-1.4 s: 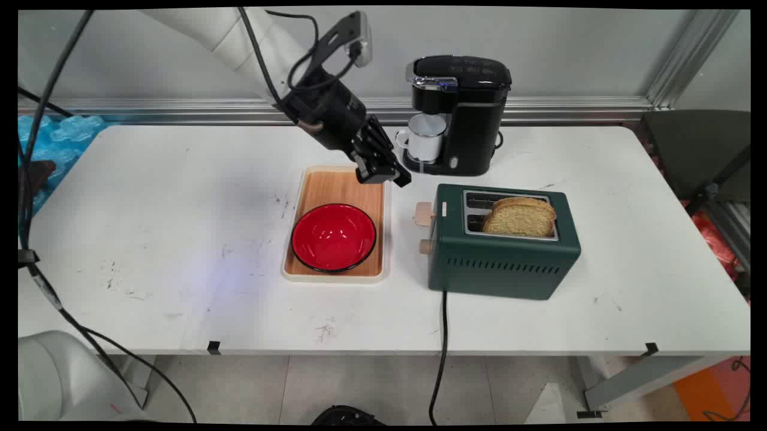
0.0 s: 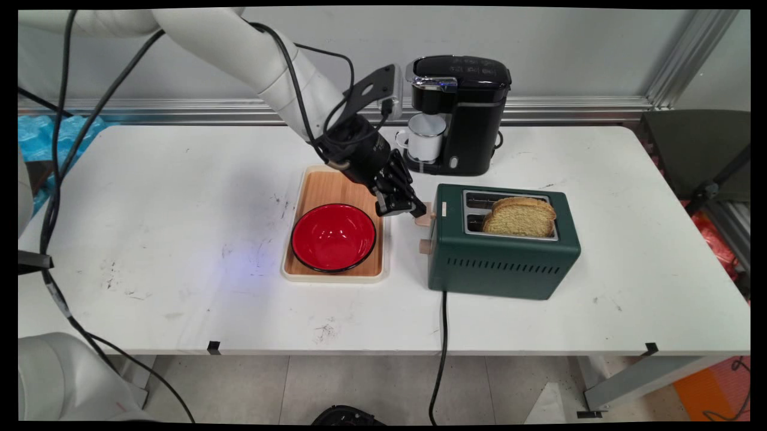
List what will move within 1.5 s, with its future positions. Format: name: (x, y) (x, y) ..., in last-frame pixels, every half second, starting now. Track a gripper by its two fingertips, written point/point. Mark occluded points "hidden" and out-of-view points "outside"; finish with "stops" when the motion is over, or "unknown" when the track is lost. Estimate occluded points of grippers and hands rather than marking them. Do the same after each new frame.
beige toaster lever: (423, 214) (423, 218) (422, 226) (422, 231)
robot gripper: (419, 215)/(424, 211) (423, 219)/(428, 214) (424, 226)/(429, 221) (424, 231)/(429, 226)

